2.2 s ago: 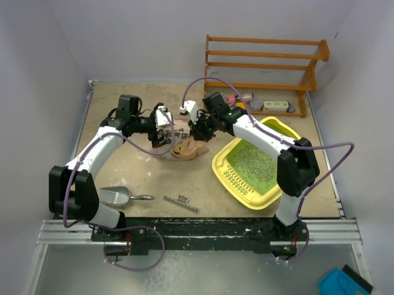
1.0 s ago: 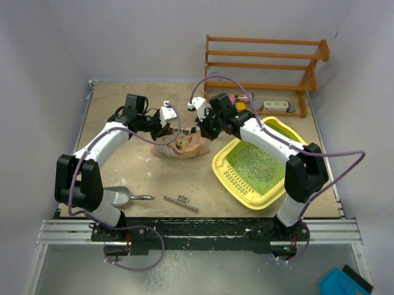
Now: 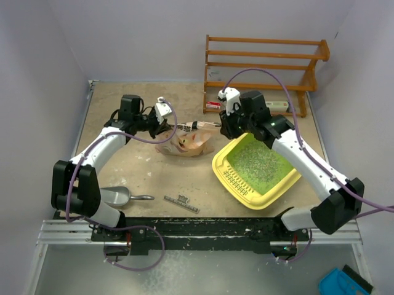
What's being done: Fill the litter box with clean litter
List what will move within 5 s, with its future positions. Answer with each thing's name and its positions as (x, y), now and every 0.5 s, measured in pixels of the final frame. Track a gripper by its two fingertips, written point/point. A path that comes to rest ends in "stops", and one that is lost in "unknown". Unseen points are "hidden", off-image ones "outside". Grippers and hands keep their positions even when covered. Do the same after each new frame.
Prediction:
long grey bag clip: (182, 203) (182, 203) (182, 203) (182, 203) (181, 203) (179, 205) (191, 189) (208, 174) (215, 170) (218, 169) (210, 173)
robot's left gripper: (170, 127)/(170, 127) (171, 127)/(171, 127) (171, 128)/(171, 128) (171, 128)/(171, 128) (171, 128)/(171, 128) (171, 128)/(171, 128) (171, 128)/(171, 128) (176, 109)/(181, 132) (195, 123)/(192, 137) (197, 130)/(197, 130) (185, 133)/(188, 138)
robot's right gripper: (220, 132)/(223, 129) (203, 186)/(206, 182) (188, 196)/(191, 192) (184, 198)/(187, 194) (180, 199)/(182, 195) (181, 199)/(181, 199) (191, 187)/(191, 187) (211, 174)/(211, 174) (216, 169)/(216, 169) (222, 169)/(222, 169) (212, 171)/(212, 171)

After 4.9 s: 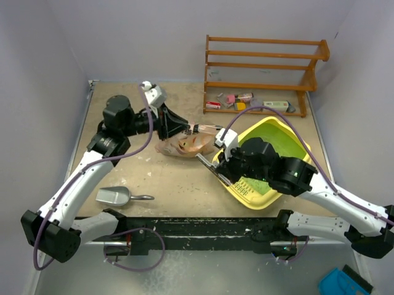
long grey bag clip: (214, 169) (208, 176) (206, 177) (205, 178) (204, 178) (205, 180) (204, 183) (202, 178) (201, 174) stops
robot's left gripper: (188, 121)/(190, 124) (183, 145)/(186, 153) (184, 160)/(185, 166) (186, 165)/(186, 169) (186, 166)/(185, 173) (186, 164)/(186, 172) (186, 158)/(186, 168) (187, 160)/(186, 171) (187, 161)/(186, 171) (186, 166)/(186, 167) (187, 169)/(187, 169)
robot's right gripper: (215, 168)/(215, 168) (214, 176)/(214, 176) (210, 176)/(210, 176) (205, 175)/(205, 175) (204, 176)/(204, 176) (203, 175)/(203, 175) (205, 180)/(205, 180) (203, 177)/(203, 177) (201, 168)/(201, 168) (203, 168)/(203, 168) (202, 171)/(207, 163)

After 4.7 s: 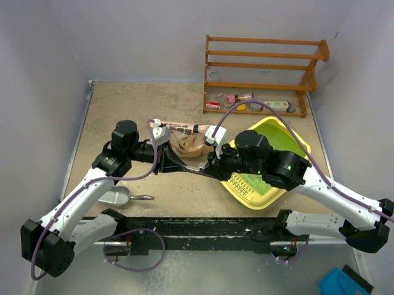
long grey bag clip: (201, 172) (201, 174) (201, 180) (214, 160) (223, 135) (215, 130) (214, 130) (213, 130) (209, 132) (203, 134) (198, 136)
robot's left gripper: (187, 168)/(187, 168) (186, 170)/(186, 170) (186, 171)/(186, 171) (181, 144)/(185, 151) (178, 123)/(182, 131) (176, 122)/(179, 131) (179, 127)/(179, 127) (179, 131)/(179, 131) stops
robot's right gripper: (203, 170)/(204, 166) (202, 172)/(207, 163) (201, 175)/(202, 173) (214, 160)/(214, 159) (229, 124)/(229, 124) (214, 125)/(214, 125) (215, 121)/(215, 120) (213, 125)/(213, 124) (209, 128)/(209, 128) (199, 131)/(199, 130) (196, 133)/(196, 133)

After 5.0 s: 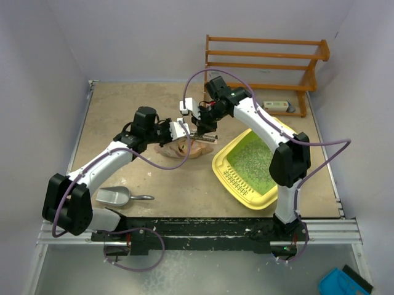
robot's left gripper: (179, 134)/(179, 134) (178, 132)/(178, 132) (179, 131)/(179, 131) (180, 130)/(180, 130) (180, 130)/(180, 130) (182, 131)/(182, 131) (181, 127)/(183, 133) (185, 122)/(189, 133) (201, 118)/(206, 133) (163, 92)/(183, 102) (159, 91)/(181, 98)
robot's right gripper: (197, 133)/(196, 133) (191, 131)/(191, 131) (192, 131)/(192, 131) (196, 130)/(196, 130) (197, 131)/(197, 131) (198, 129)/(198, 129) (197, 128)/(199, 123) (200, 128)/(206, 118) (207, 129)/(218, 120) (241, 136)/(256, 134) (232, 148)/(245, 146)

